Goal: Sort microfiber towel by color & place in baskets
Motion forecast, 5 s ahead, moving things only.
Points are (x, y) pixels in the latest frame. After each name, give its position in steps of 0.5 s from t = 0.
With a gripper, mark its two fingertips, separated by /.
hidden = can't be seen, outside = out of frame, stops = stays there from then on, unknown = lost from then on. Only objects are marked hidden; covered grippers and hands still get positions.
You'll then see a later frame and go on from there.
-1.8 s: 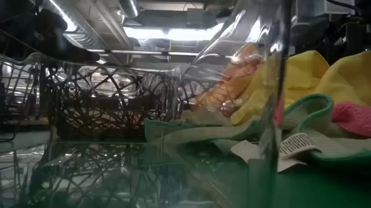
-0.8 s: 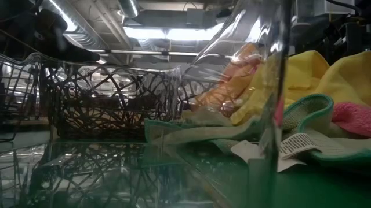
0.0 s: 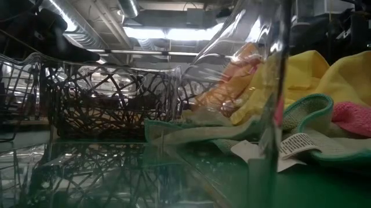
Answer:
pink microfiber towel: hidden hidden hidden hidden hidden hidden (288, 42) (242, 28) (195, 33) (178, 49) (174, 64)
left gripper: (100, 57)/(96, 60) (100, 57)/(96, 60) (100, 57)/(96, 60) (100, 56)/(96, 60) (100, 56)/(96, 60) (100, 36)/(78, 63) (100, 25)/(77, 57) stops
right gripper: (342, 43)/(348, 52) (293, 24)/(299, 40) (300, 40)/(311, 55) (306, 52)/(321, 65) (310, 61)/(328, 69) (299, 39)/(306, 43) (281, 7)/(289, 12) outside (181, 9)/(185, 14) (177, 20)/(182, 25) (172, 39)/(176, 43)

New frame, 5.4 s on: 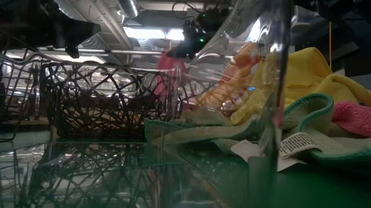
pink microfiber towel: (171, 76) (174, 96) (174, 104) (177, 106) (181, 108) stops
right gripper: (167, 54)/(172, 58) (175, 61)/(183, 68) (179, 55)/(187, 72) (178, 59)/(190, 74) (177, 64)/(192, 77) (181, 60)/(196, 72) (194, 44)/(203, 57) (228, 47)/(246, 38) (235, 47)/(254, 41) (238, 53)/(257, 50) (236, 51)/(249, 50)

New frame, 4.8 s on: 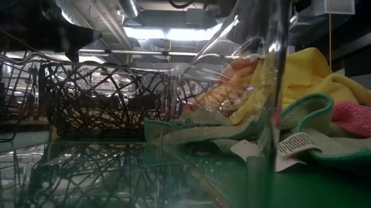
orange microfiber towel: (231, 87) (229, 74) (210, 54) (204, 49) (203, 49) (204, 49) (207, 49) (208, 47) (201, 41) (173, 39) (133, 53)
left gripper: (102, 34)/(77, 64) (99, 23)/(77, 57) (105, 11)/(82, 44) (130, 6)/(103, 32) (174, 8)/(138, 32) (201, 19)/(161, 40) (217, 28)/(177, 43) (212, 26)/(197, 29) (199, 12)/(191, 14) (169, 8)/(163, 10) (134, 27)/(129, 28)
right gripper: (238, 62)/(255, 61) (233, 34)/(240, 35) (209, 0)/(215, 1) (200, 0)/(206, 0) (200, 0)/(206, 0) (200, 0)/(206, 0) (202, 0)/(208, 0) (205, 0)/(220, 0) (218, 5)/(241, 5) (235, 19)/(257, 18) (243, 39)/(262, 35)

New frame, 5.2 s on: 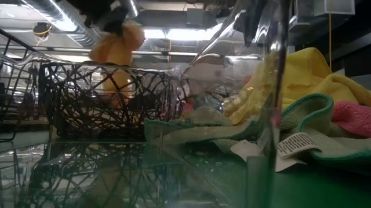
orange microfiber towel: (117, 59) (103, 84) (108, 98) (110, 108) (110, 108) (110, 107) (110, 111) stops
light orange microfiber towel: (254, 88) (254, 88) (254, 88) (254, 88) (254, 88) (254, 88) (254, 88) (254, 88) (254, 88) (253, 87) (250, 80)
left gripper: (121, 35)/(116, 35) (107, 64)/(102, 62) (117, 88)/(112, 87) (114, 97)/(109, 97) (105, 94)/(95, 89) (101, 82)/(71, 58) (117, 74)/(84, 61) (136, 64)/(103, 62) (148, 54)/(117, 56) (151, 50)/(120, 52) (158, 38)/(127, 43)
right gripper: (246, 46)/(264, 42) (247, 47)/(264, 43) (247, 47)/(264, 43) (247, 44)/(264, 40) (247, 34)/(265, 31) (249, 30)/(267, 29) (252, 32)/(270, 31) (256, 38)/(278, 39) (258, 54)/(286, 57) (257, 60)/(281, 62) (250, 55)/(264, 57)

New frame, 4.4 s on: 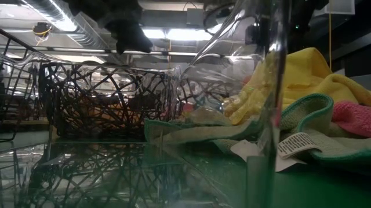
light orange microfiber towel: (254, 88) (251, 81) (246, 74) (237, 60) (227, 46) (221, 38) (218, 36) (198, 29) (161, 28) (127, 44) (103, 80)
left gripper: (150, 53)/(119, 54) (157, 40)/(126, 45) (166, 28)/(134, 37) (183, 20)/(150, 36) (201, 11)/(166, 35) (211, 6)/(177, 34) (206, 6)/(179, 26) (177, 0)/(169, 3) (149, 2)/(142, 5) (129, 19)/(123, 22) (109, 64)/(104, 63)
right gripper: (258, 61)/(284, 64) (252, 56)/(267, 58) (245, 48)/(252, 49) (236, 30)/(244, 30) (228, 11)/(235, 11) (223, 0)/(230, 0) (225, 0)/(237, 1) (233, 2)/(256, 4) (240, 10)/(263, 13) (243, 15)/(267, 18) (243, 16)/(267, 18)

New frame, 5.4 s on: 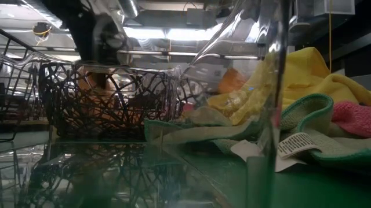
light orange microfiber towel: (100, 95) (100, 99) (100, 102) stops
yellow microfiber towel: (297, 85) (297, 85) (297, 85) (297, 85) (296, 86) (295, 88) (292, 88) (285, 81) (267, 58) (248, 34) (245, 18)
left gripper: (104, 90)/(99, 88) (107, 90)/(101, 88) (109, 90)/(103, 88) (116, 85)/(108, 83) (142, 58)/(127, 57) (169, 31)/(146, 31) (194, 18)/(165, 20) (212, 13)/(180, 21) (212, 7)/(181, 22) outside outside
right gripper: (243, 16)/(267, 18) (244, 18)/(268, 20) (246, 19)/(269, 22) (249, 20)/(272, 23) (263, 34)/(292, 46) (278, 49)/(312, 70) (288, 57)/(313, 76) (287, 48)/(297, 57) (264, 0)/(272, 0) outside outside

